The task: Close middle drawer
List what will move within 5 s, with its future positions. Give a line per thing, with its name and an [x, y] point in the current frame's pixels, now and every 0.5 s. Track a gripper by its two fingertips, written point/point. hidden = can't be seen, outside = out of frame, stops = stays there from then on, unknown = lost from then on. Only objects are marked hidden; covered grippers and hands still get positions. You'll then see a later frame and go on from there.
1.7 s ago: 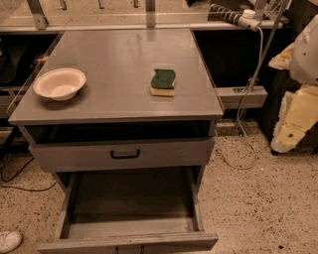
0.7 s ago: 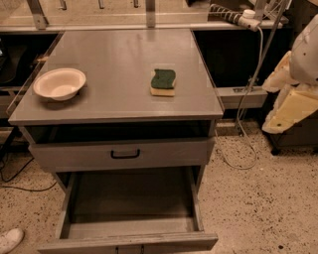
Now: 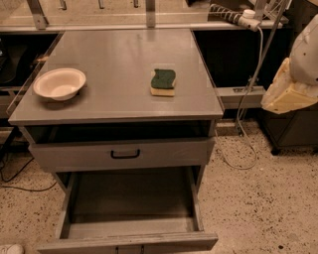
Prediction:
robot gripper: [262, 103]/[264, 107] [268, 109]/[269, 113] [276, 135]/[278, 141] [281, 163]/[283, 169] [270, 194]/[272, 200] [251, 226]/[253, 233] [240, 245]/[242, 249] [234, 252]/[236, 252] [223, 252]/[225, 252] [208, 252]/[210, 252] [201, 252]/[203, 252]

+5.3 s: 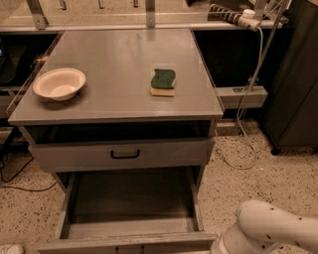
gray drawer with black handle: [130, 212] [130, 212] [130, 212] [130, 211] [129, 208] [129, 204] [129, 196] stops
robot gripper: [199, 252]/[201, 252] [194, 252]/[197, 252] [190, 252]/[192, 252] [186, 252]/[188, 252] [182, 247]/[184, 250] [178, 239]/[180, 243] [172, 230]/[174, 234] [169, 226]/[171, 230] [168, 224]/[170, 228] [168, 224]/[170, 228] [170, 220]/[169, 231]

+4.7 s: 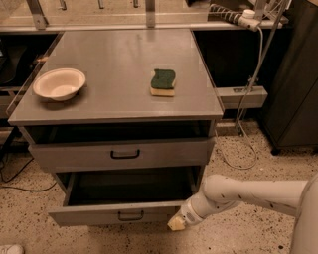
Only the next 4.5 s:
gray drawer with black handle: [129, 196] [129, 193] [129, 190] [129, 187] [129, 187] [129, 187] [129, 185] stops
robot gripper: [168, 224]/[170, 228] [171, 217]/[168, 233] [173, 210]/[165, 237] [173, 211]/[165, 238] [167, 226]/[169, 230] [164, 209]/[167, 213] [162, 198]/[164, 201] [161, 192]/[163, 196] [163, 189]/[161, 200] [166, 183]/[156, 207]

